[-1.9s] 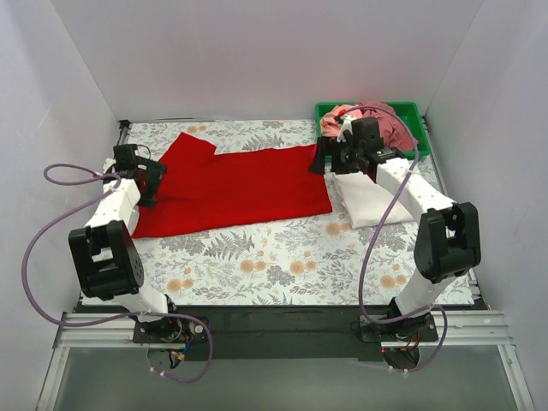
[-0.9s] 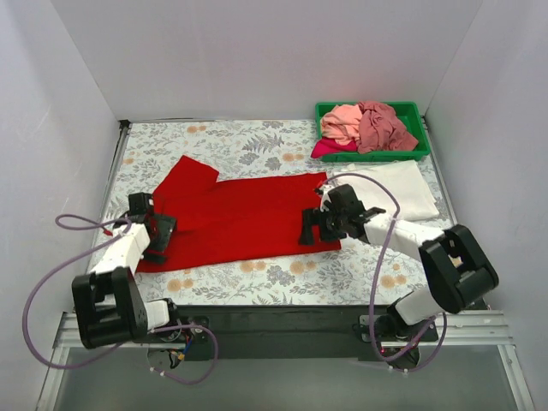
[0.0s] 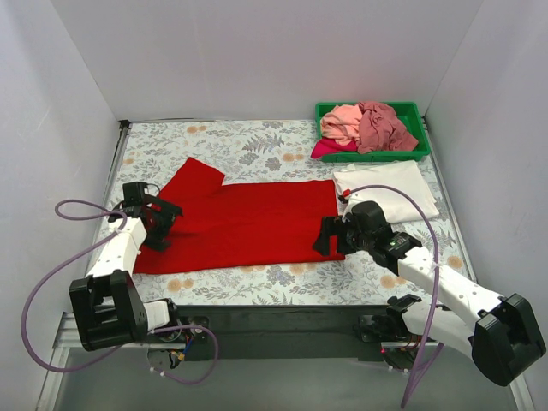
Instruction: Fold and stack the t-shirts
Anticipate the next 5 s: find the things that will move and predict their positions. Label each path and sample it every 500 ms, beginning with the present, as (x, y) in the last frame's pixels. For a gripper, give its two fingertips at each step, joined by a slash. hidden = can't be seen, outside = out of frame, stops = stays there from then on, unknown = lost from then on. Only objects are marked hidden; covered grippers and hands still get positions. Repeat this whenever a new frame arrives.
red t-shirt: (237, 220) (237, 214) (237, 211) (237, 211) (237, 210) (236, 224) (235, 232) stops
robot's left gripper: (170, 242)/(181, 217) (174, 224)/(185, 200) (170, 213)/(181, 189) (170, 216)/(182, 192) (175, 208)/(186, 186) (175, 236)/(185, 211) (164, 234)/(173, 207) (165, 189)/(178, 169) (174, 181)/(185, 174) (181, 177)/(182, 177) (180, 171)/(182, 171)
robot's right gripper: (313, 246)/(337, 242) (316, 246)/(341, 242) (319, 244)/(344, 241) (313, 243)/(337, 240) (306, 247)/(329, 243) (306, 252)/(329, 248) (317, 252)/(341, 247) (318, 234)/(344, 227) (322, 234)/(347, 228) (320, 222)/(346, 217) (302, 188)/(327, 185)

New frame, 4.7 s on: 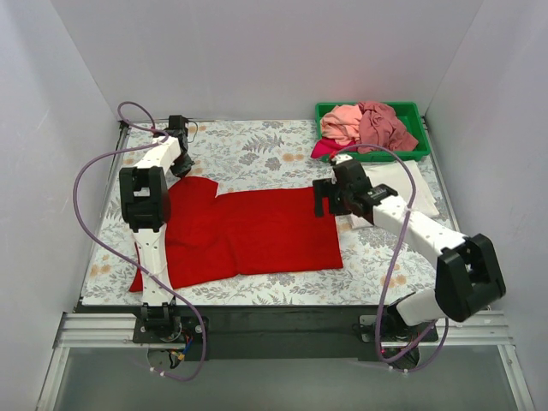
red t-shirt: (235, 233) (235, 230) (235, 230) (235, 230) (235, 231) (238, 233) (243, 240) (245, 242) stops
robot's left gripper: (181, 177)/(182, 176) (180, 170)/(181, 169) (180, 168)/(181, 167) (179, 172)/(181, 172) (177, 181)/(178, 180) (167, 183)/(169, 182) (162, 208)/(163, 207) (162, 222)/(163, 221) (159, 250)/(160, 245) (158, 252)/(162, 228) (183, 251)/(195, 229)
robot's right gripper: (315, 210)/(342, 207) (302, 188)/(327, 184) (309, 186)/(329, 183) (315, 193)/(324, 192) (318, 196)/(318, 196) (318, 206)/(318, 206) (321, 207)/(321, 207) (325, 199)/(325, 199) (325, 205)/(327, 205) (323, 207)/(338, 207) (301, 214)/(315, 212)

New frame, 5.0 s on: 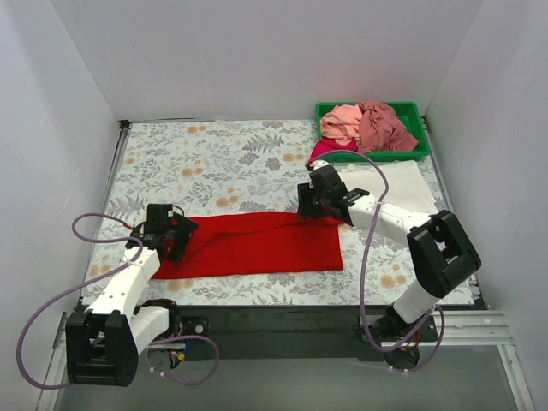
red t-shirt: (246, 245) (248, 239) (256, 224) (260, 216) stops
robot's left gripper: (184, 250)/(195, 228) (185, 239)/(198, 216) (230, 172)/(245, 156) (254, 157)/(272, 141) (216, 158)/(239, 139) (228, 246)/(249, 229) (239, 274)/(261, 259) (238, 279)/(259, 263) (237, 282)/(257, 267) (231, 285)/(253, 270) (221, 290)/(243, 270)
robot's right gripper: (299, 212)/(313, 210) (309, 228)/(323, 227) (290, 303)/(301, 296) (276, 286)/(291, 275) (264, 208)/(282, 200) (258, 186)/(268, 181) (260, 180)/(266, 177) (257, 178)/(257, 178) (253, 167)/(253, 167) (246, 173)/(254, 174) (265, 238)/(273, 234)

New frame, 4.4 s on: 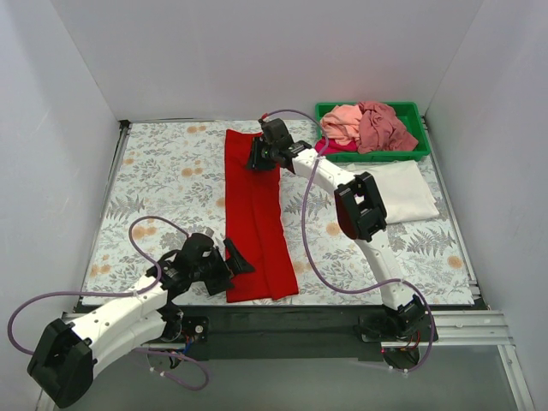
red t-shirt: (257, 217) (257, 217) (256, 217) (256, 217) (256, 217) (255, 218) (255, 219) (255, 224) (256, 214) (256, 200) (256, 193)
robot's left gripper: (234, 286)/(255, 270) (223, 283)/(245, 265) (223, 296)/(237, 284) (230, 295)/(232, 293) (231, 295)/(232, 294) (230, 296)/(232, 295) (230, 297)/(231, 295) (229, 298)/(230, 297) (235, 275)/(236, 274) (242, 226)/(243, 225) (236, 202)/(237, 201)
robot's right gripper: (246, 168)/(251, 168) (261, 203)/(272, 200) (263, 280)/(269, 275) (265, 293)/(266, 292) (262, 294)/(264, 293) (276, 290)/(285, 284) (288, 301)/(298, 297) (287, 306)/(287, 306) (282, 281)/(282, 281) (277, 223)/(277, 223) (278, 200)/(278, 200)

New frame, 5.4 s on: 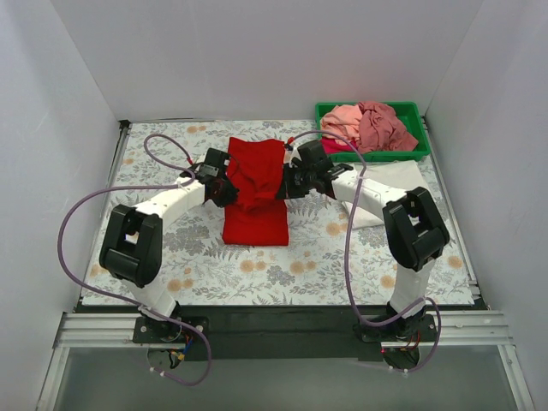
red t-shirt: (256, 192) (255, 191) (255, 191) (255, 191) (255, 191) (254, 193) (252, 202) (254, 218) (256, 222) (256, 218) (256, 216)
robot's left gripper: (234, 200)/(235, 199) (223, 197)/(243, 181) (208, 222)/(227, 203) (216, 249)/(231, 233) (222, 241)/(229, 235) (225, 241)/(226, 240) (222, 251)/(223, 250) (218, 248)/(218, 247) (213, 233)/(214, 232) (218, 210)/(219, 208) (225, 190)/(226, 189)
robot's right gripper: (277, 197)/(277, 197) (273, 189)/(286, 188) (252, 214)/(271, 205) (280, 253)/(301, 248) (276, 245)/(288, 243) (279, 244)/(282, 244) (282, 249)/(282, 249) (276, 275)/(276, 275) (280, 256)/(280, 256) (287, 226)/(287, 226) (291, 206)/(291, 206)

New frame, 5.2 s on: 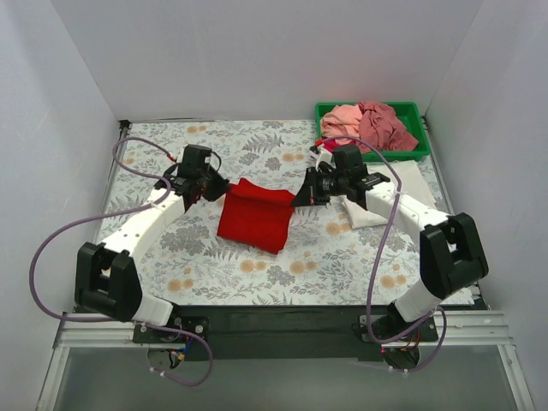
red t-shirt: (256, 216) (259, 214) (259, 213) (259, 213) (257, 213) (286, 210) (329, 207) (353, 201) (369, 194) (380, 192) (384, 193)
robot's left gripper: (227, 187)/(228, 186) (220, 192)/(241, 173) (208, 205)/(227, 183) (205, 224)/(224, 202) (203, 228)/(223, 206) (198, 228)/(218, 205) (193, 230)/(214, 207) stops
robot's right gripper: (292, 204)/(292, 204) (287, 193)/(304, 195) (282, 223)/(304, 221) (278, 227)/(295, 228) (273, 224)/(277, 224) (307, 216)/(307, 216) (358, 194)/(358, 194) (373, 180)/(374, 179) (397, 176)/(397, 175) (410, 188)/(411, 188) (403, 186)/(429, 192)

